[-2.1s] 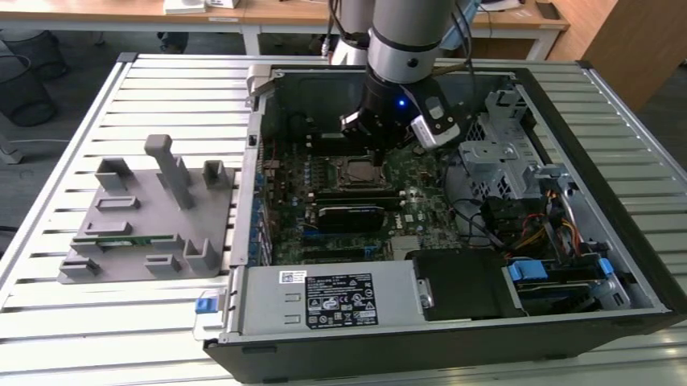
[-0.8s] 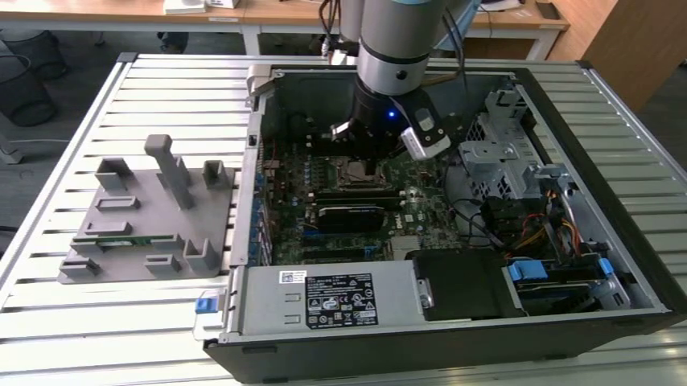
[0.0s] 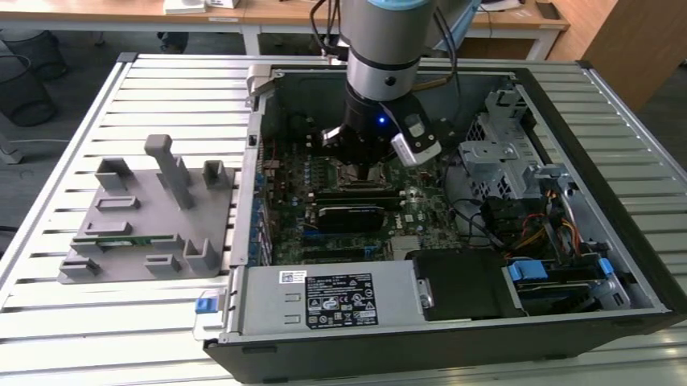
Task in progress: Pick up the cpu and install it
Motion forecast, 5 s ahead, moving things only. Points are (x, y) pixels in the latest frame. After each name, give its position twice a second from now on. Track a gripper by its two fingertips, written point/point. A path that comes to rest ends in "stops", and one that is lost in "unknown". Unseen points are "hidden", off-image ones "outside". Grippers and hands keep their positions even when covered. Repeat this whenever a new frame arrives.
gripper: (361, 176)/(361, 176) (357, 176)/(356, 176) (355, 179)/(354, 179) (354, 180)/(353, 180) (353, 180)/(352, 180) (349, 183)/(348, 183) stops

